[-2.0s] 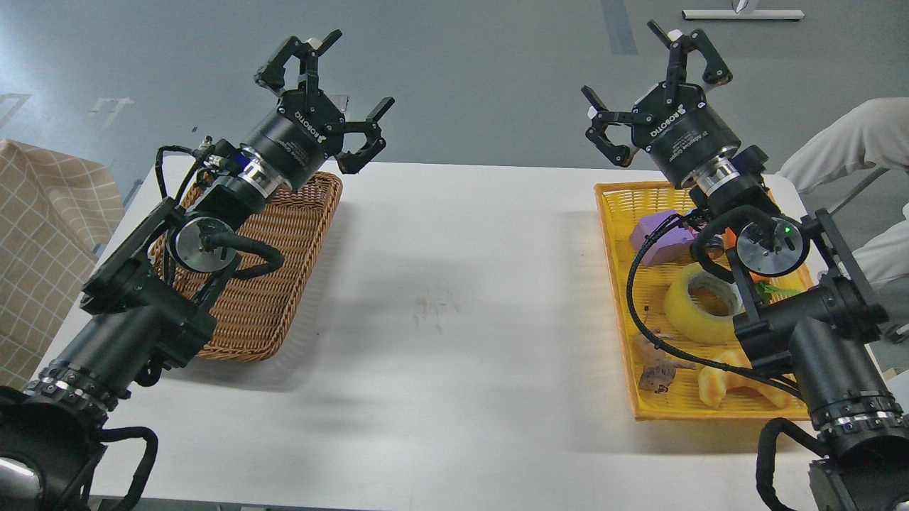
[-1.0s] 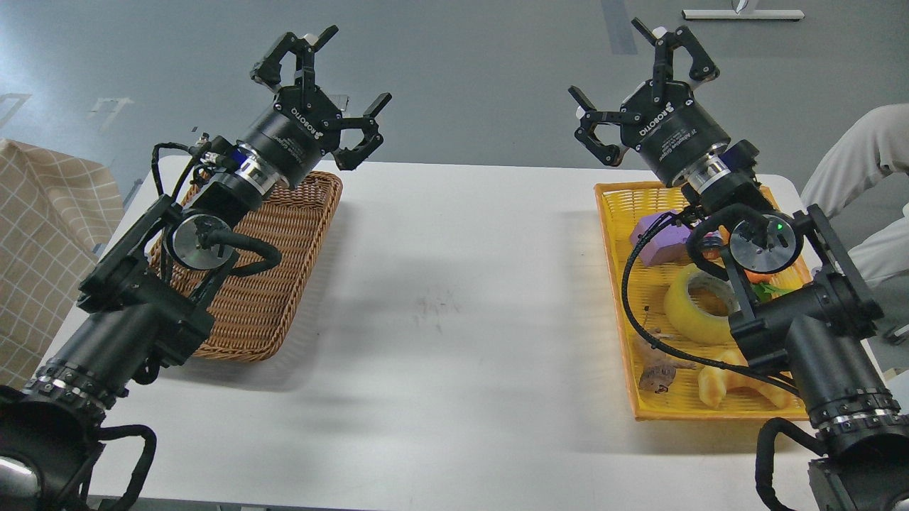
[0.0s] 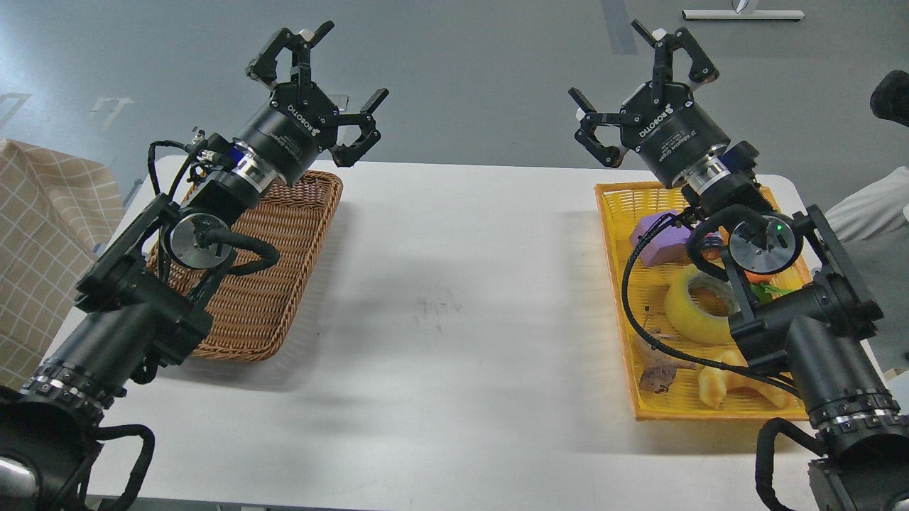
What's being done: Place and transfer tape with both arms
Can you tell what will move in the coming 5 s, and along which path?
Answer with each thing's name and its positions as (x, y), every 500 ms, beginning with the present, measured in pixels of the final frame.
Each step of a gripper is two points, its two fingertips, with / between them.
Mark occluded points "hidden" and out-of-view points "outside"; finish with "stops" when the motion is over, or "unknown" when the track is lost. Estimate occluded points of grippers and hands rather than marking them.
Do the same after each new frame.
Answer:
robot's right gripper: (634, 26)/(576, 86) (634, 25)/(576, 86) (627, 38)/(579, 102) (650, 64)/(632, 129) (676, 106)/(691, 157) (720, 116)/(754, 154) (729, 186)/(781, 206) (714, 238)/(771, 244) (729, 264)/(787, 269) (733, 287)/(781, 290) (725, 292)/(762, 293)

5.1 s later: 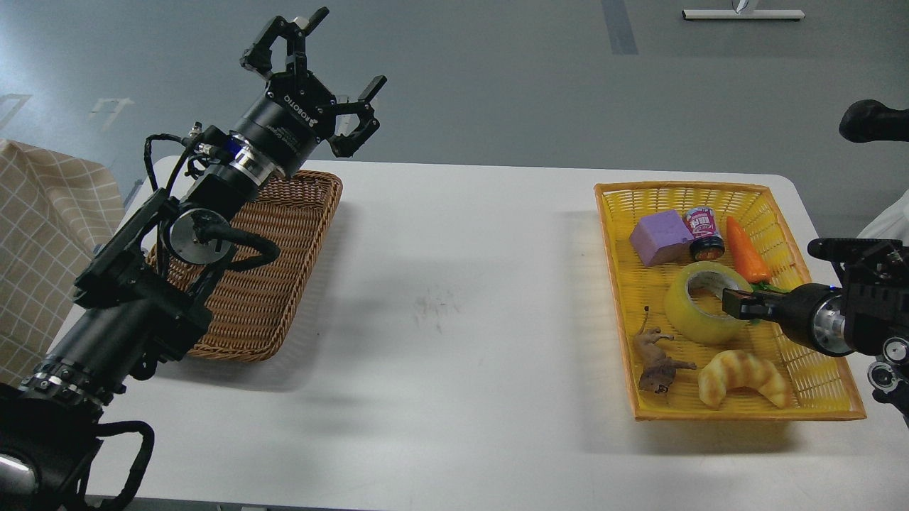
yellow tape roll: (709, 302) (712, 302) (703, 295) (682, 217) (574, 216) (500, 257) (479, 277) (476, 287) (473, 297) stops
robot's left gripper: (322, 13)/(376, 74) (322, 14)/(376, 75) (322, 13)/(376, 74) (320, 10)/(375, 72) (317, 8)/(372, 69) outside/(378, 58) outside/(379, 53) stops
robot's right gripper: (723, 296)/(759, 297) (733, 300)/(748, 301) (731, 286)/(733, 286) (713, 208)/(716, 208) (593, 201)/(597, 201) (524, 242)/(534, 239) (498, 265)/(509, 262) (493, 269)/(506, 264) (480, 275)/(509, 265) (477, 233)/(529, 224) (522, 78)/(567, 98)

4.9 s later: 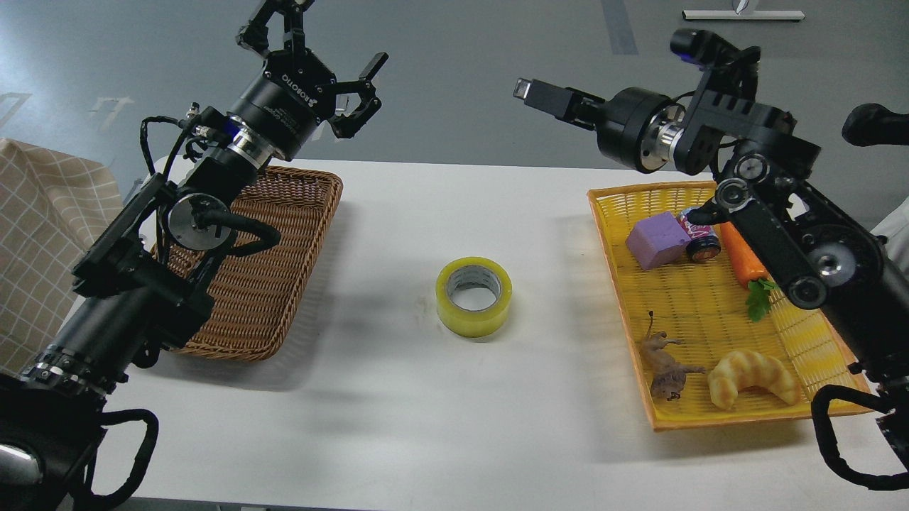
robot's left gripper: outside/(377, 51) outside/(378, 55) outside/(373, 60) (358, 11)/(386, 79) (399, 51)/(392, 104) (436, 114)/(403, 138) (461, 172)/(418, 171) (475, 213)/(431, 196) (441, 218)/(391, 198) (467, 224)/(417, 205) (474, 244)/(424, 224)
robot's right gripper: (516, 95)/(564, 111) outside/(661, 16) outside (719, 23)/(649, 80) (726, 59)/(658, 111) (738, 73)/(669, 122) (738, 78)/(670, 127) (737, 82)/(669, 130) (739, 91)/(672, 138) stops

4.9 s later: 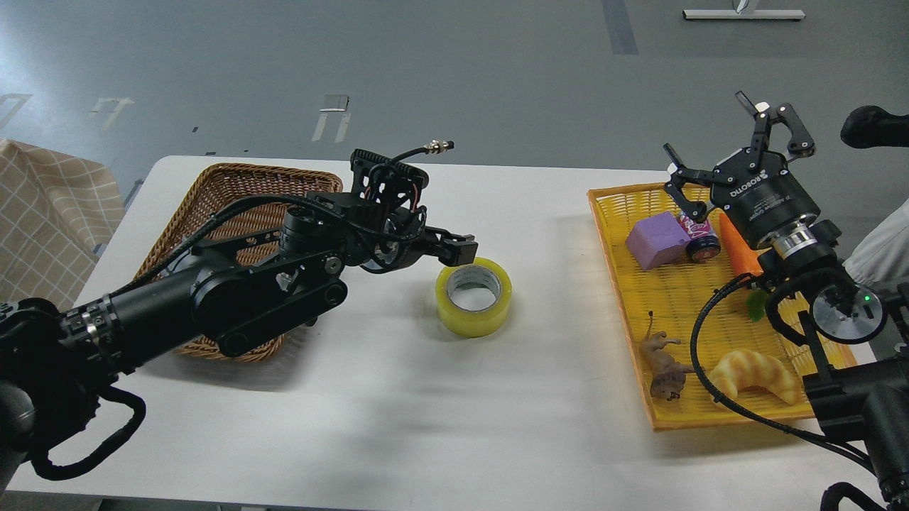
yellow tape roll: (473, 297) (473, 297) (473, 297) (473, 297) (476, 298) (471, 271) (431, 192) (341, 151) (261, 176) (240, 225) (242, 251)
robot's left gripper: (471, 239)/(421, 220) (482, 262)/(433, 240) (478, 278)/(429, 257) (465, 289)/(444, 278) (456, 278)/(456, 278) (450, 252)/(450, 252) (416, 159)/(416, 159) (311, 126)/(311, 126) (227, 161)/(227, 161) (211, 216)/(211, 216) (215, 242)/(215, 242)

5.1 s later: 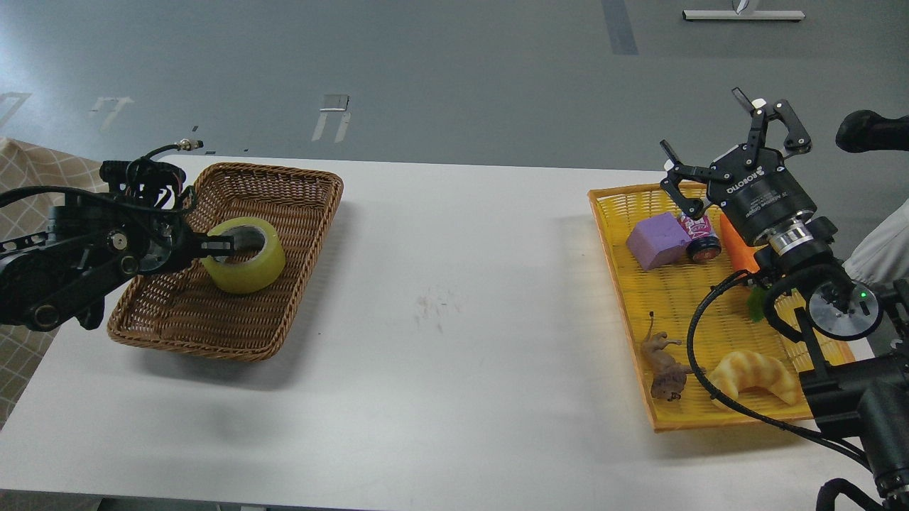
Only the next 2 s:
robot's left gripper: (216, 244)/(216, 244) (249, 242)/(204, 244) (290, 123)/(248, 149) outside/(340, 39) outside/(324, 9)
robot's right gripper: (735, 94)/(668, 140) (734, 94)/(668, 140) (735, 84)/(668, 132) (747, 39)/(674, 91) outside/(676, 41)

